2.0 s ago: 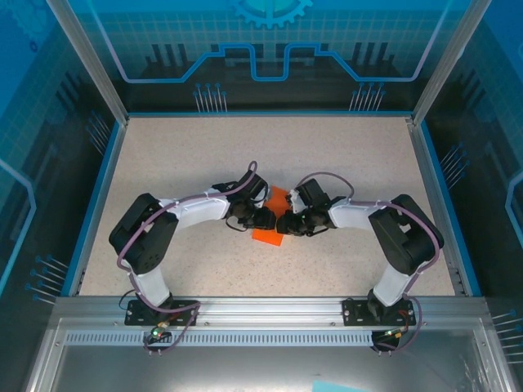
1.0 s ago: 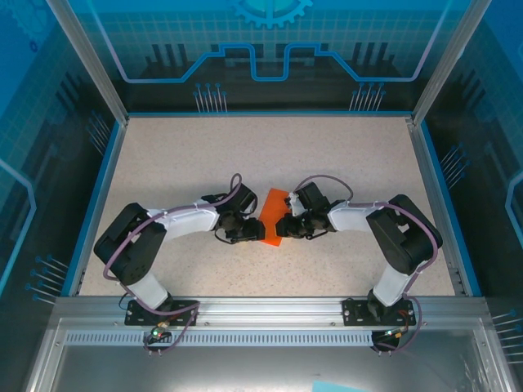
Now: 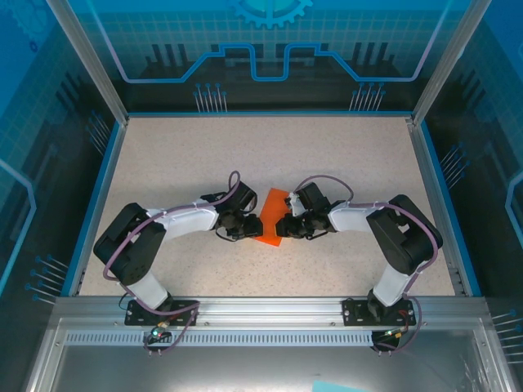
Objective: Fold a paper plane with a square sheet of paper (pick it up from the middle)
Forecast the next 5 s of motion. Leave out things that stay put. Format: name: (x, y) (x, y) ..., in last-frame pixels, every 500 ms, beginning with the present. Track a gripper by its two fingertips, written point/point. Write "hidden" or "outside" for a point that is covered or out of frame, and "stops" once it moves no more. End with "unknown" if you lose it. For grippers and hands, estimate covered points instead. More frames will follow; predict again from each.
robot's left gripper: (251, 235)/(259, 234) (252, 232)/(257, 231) (256, 229)/(258, 229) (261, 226)/(262, 226) (268, 224)/(269, 223) (276, 224)/(277, 224) (278, 225)/(279, 225) (282, 222)/(282, 222) (283, 222)/(284, 222) stops
robot's right gripper: (276, 233)/(280, 234) (276, 233)/(280, 234) (277, 233)/(281, 234) (280, 215)/(284, 216) (282, 214)/(286, 215) (286, 208)/(290, 209) (285, 205)/(289, 206) (286, 206)/(290, 207) (286, 206)/(290, 207) (286, 206)/(291, 207) (289, 203)/(294, 205)

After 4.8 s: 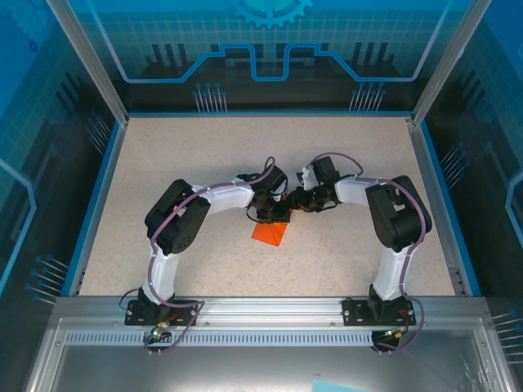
robot's right gripper: (286, 206)/(291, 207) (297, 206)/(302, 208) (296, 227)/(299, 229) (283, 237)/(284, 238) (278, 235)/(278, 235) (280, 236)/(280, 236) (282, 240)/(282, 240) stops

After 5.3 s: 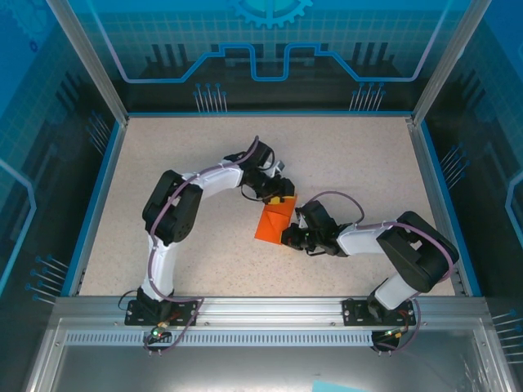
robot's left gripper: (283, 202)/(293, 198) (273, 220)/(283, 218) (278, 222)/(285, 220) (277, 223)/(284, 221) (277, 223)/(284, 220) (276, 219)/(284, 217) (277, 219)/(284, 216) (278, 217)/(286, 214) (276, 214)/(285, 211) (269, 201)/(277, 198) (265, 194)/(273, 191)
robot's right gripper: (282, 240)/(282, 240) (282, 240)/(282, 240) (282, 240)/(282, 240) (282, 240)/(282, 240) (285, 243)/(285, 243) (289, 232)/(289, 232) (279, 231)/(279, 231) (280, 234)/(280, 234) stops

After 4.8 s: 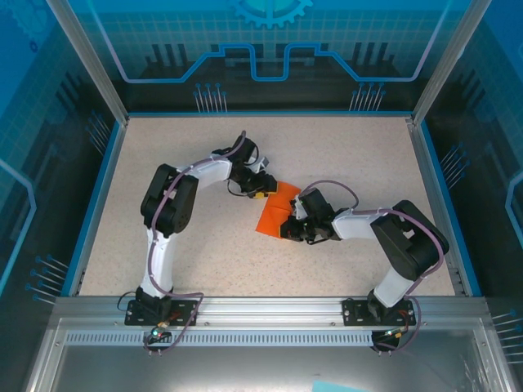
robot's left gripper: (267, 196)/(275, 193) (276, 209)/(283, 206) (279, 218)/(286, 216) (280, 216)/(287, 214) (280, 214)/(287, 211) (280, 211)/(288, 207) (281, 223)/(288, 220) (284, 230)/(291, 228) (282, 231)/(289, 230) (282, 231)/(289, 230) (286, 226)/(293, 224)
robot's right gripper: (281, 235)/(281, 235) (282, 236)/(282, 236) (284, 238)/(284, 238) (290, 222)/(292, 222) (286, 219)/(286, 219) (288, 218)/(289, 218) (288, 216)/(288, 216) (288, 215)/(288, 215) (288, 209)/(288, 209) stops

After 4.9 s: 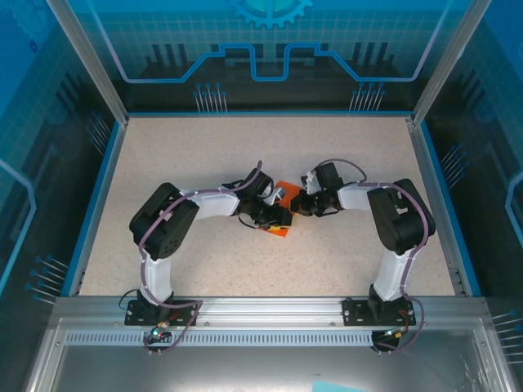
robot's left gripper: (284, 228)/(292, 226) (288, 230)/(294, 228) (287, 234)/(293, 233) (287, 235)/(293, 234) (287, 236)/(289, 236) (286, 237)/(288, 237) (286, 238)/(288, 238) (285, 235)/(288, 235) (281, 197)/(285, 196) (276, 204)/(280, 203) (276, 202)/(281, 201)

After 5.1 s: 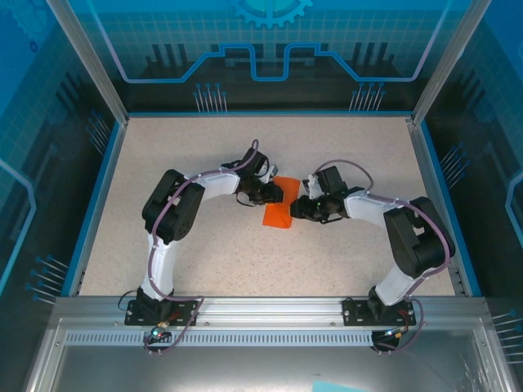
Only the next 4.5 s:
orange folded paper: (281, 203) (281, 203) (281, 202) (281, 202) (281, 201) (282, 201) (281, 201) (281, 200) (284, 183) (285, 178)
robot's left gripper: (276, 202)/(281, 201) (276, 203)/(282, 202) (272, 197)/(284, 195) (273, 207)/(285, 202) (276, 209)/(287, 204) (273, 212)/(285, 208) (277, 209)/(282, 207) (281, 206)/(282, 206) (285, 188)/(285, 188) (286, 180)/(287, 180)
robot's right gripper: (290, 213)/(297, 214) (286, 219)/(294, 223) (287, 218)/(292, 220) (289, 217)/(293, 218) (291, 219)/(294, 220) (292, 219)/(294, 221) (292, 219)/(294, 221) (293, 214)/(298, 217) (292, 199)/(299, 207) (292, 184)/(295, 193)

